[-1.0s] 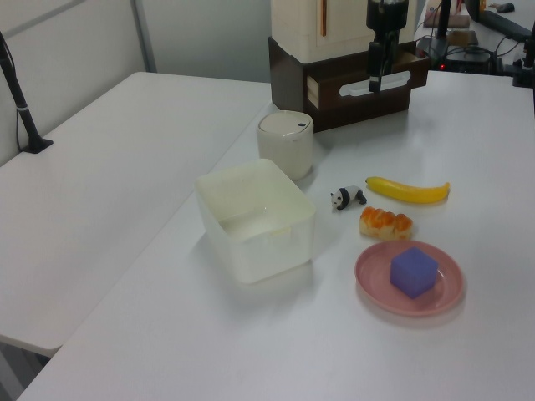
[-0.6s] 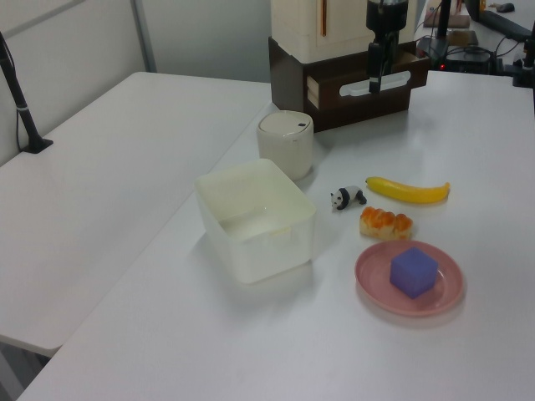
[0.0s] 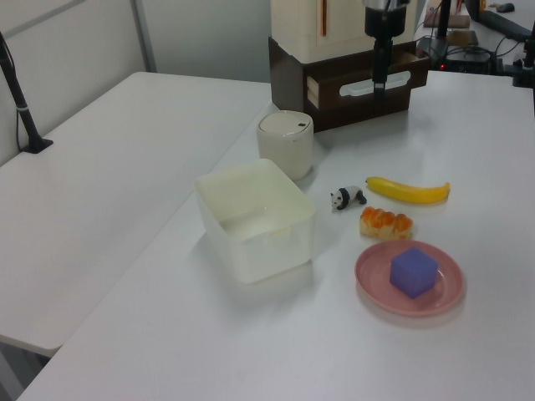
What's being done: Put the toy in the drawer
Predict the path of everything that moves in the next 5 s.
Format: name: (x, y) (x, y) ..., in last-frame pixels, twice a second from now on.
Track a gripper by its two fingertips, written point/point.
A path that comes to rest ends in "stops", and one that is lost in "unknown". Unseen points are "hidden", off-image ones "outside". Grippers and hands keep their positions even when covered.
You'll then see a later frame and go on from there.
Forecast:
black and white toy panda: (349, 197) (349, 197) (349, 197) (349, 197) (346, 195) (340, 162) (342, 100) (348, 65) (356, 51) (367, 74) (368, 76)
gripper: (381, 80)/(378, 97) (371, 112)/(381, 130) (358, 152)/(370, 171) (351, 177)/(363, 195) (352, 191)/(358, 200) (343, 160)/(349, 170) (347, 91)/(351, 102) (355, 61)/(357, 72) (363, 49)/(365, 61) (364, 42)/(366, 63) (353, 49)/(354, 70)

